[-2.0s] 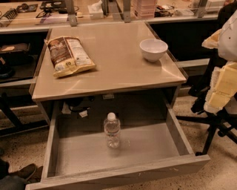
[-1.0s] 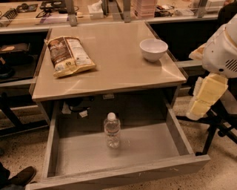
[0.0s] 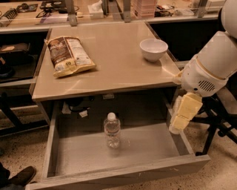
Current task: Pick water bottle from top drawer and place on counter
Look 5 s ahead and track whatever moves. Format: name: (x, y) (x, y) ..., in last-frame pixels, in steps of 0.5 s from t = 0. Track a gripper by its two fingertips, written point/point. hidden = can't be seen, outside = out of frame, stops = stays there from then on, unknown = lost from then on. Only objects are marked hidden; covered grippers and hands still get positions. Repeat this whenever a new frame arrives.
robot gripper with yellow fingers: (174, 131)/(174, 81) (158, 136)/(159, 88) (143, 140)/(144, 95) (131, 144)/(133, 101) (126, 147)/(130, 104) (122, 149)/(126, 108) (118, 149)/(123, 109) (115, 148)/(119, 111) (112, 149)/(116, 111) (108, 150)/(111, 112) (106, 148)/(109, 115)

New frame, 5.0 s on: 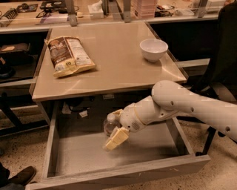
clear plastic water bottle: (112, 131) (111, 133) (111, 134) (111, 131) (110, 123) (109, 112) (107, 96) (106, 82) (106, 72) (106, 66) (110, 59)
robot gripper with yellow fingers: (106, 148)/(109, 115) (104, 141)/(107, 122) (104, 138)/(106, 124) (103, 134)/(105, 120) (101, 126)/(104, 112) (99, 115)/(102, 101) (96, 99)/(99, 84) (95, 86)/(98, 70) (95, 76)/(98, 59) (97, 70)/(100, 54) (101, 62)/(104, 46)

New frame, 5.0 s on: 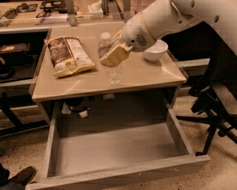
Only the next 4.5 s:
clear plastic water bottle: (110, 59) (113, 55) (113, 50) (113, 47) (116, 46) (118, 47) stops
robot gripper with yellow fingers: (101, 62)/(104, 46) (104, 57)/(107, 42) (105, 51)/(107, 37) (105, 48)/(108, 34) (109, 46)/(111, 33) (111, 46)/(113, 34) stops

